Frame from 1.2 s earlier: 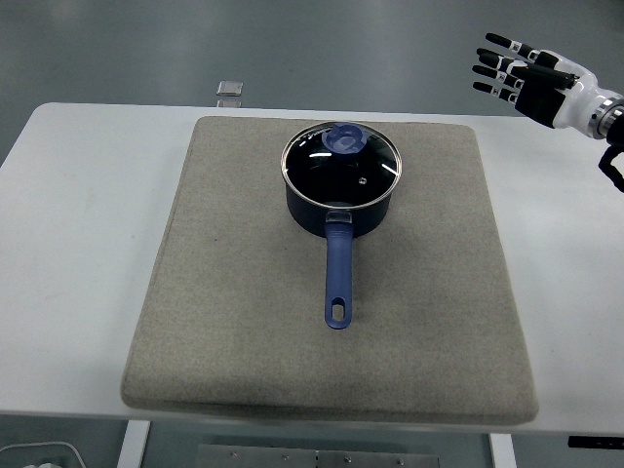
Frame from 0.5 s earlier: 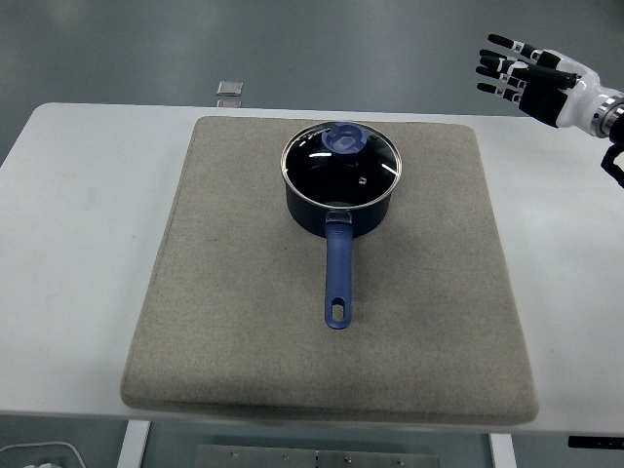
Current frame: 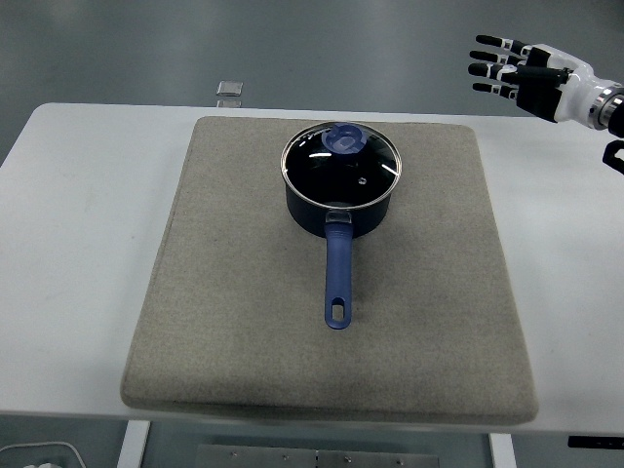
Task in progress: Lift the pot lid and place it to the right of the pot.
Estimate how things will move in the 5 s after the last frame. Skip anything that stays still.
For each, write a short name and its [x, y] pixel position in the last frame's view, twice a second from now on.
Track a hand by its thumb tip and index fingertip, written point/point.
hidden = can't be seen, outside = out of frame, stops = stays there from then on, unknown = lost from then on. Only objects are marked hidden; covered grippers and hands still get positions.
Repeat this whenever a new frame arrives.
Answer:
glass pot lid with blue knob: [341, 164] [341, 164] [341, 164] [341, 164] [341, 164] [341, 164] [341, 164] [341, 164] [342, 163] [345, 155] [363, 132]
black and white robot hand: [470, 69]/[478, 39] [451, 80]/[453, 39] [409, 103]/[400, 52] [377, 137]/[348, 84] [363, 155]/[324, 106] [358, 160]/[318, 117] [355, 160]/[317, 126] [355, 160]/[321, 131] [355, 159]/[325, 131] [359, 150]/[329, 122] [377, 126]/[347, 99]

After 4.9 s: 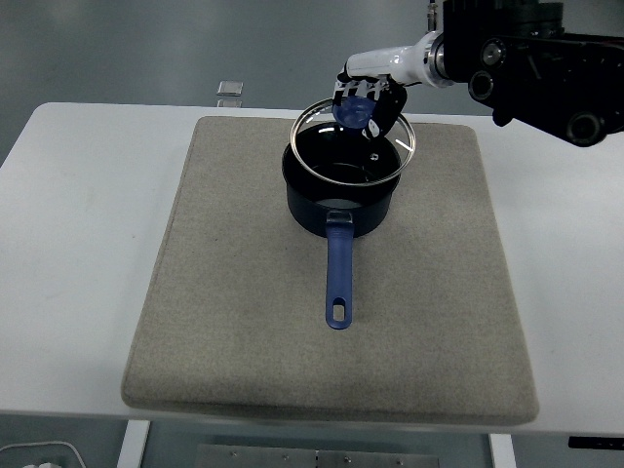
glass pot lid with blue knob: [353, 140] [405, 112] [460, 123] [469, 146] [454, 172] [447, 180] stops
black and white robot hand: [367, 135]/[335, 108] [417, 106]/[391, 78] [467, 118]/[449, 90] [476, 143]/[460, 115] [459, 169]/[444, 141] [453, 177]/[434, 142] [428, 162]/[411, 112] [397, 132]/[393, 82] [392, 97]/[400, 56] [404, 74]/[416, 44] [422, 60]/[434, 40]

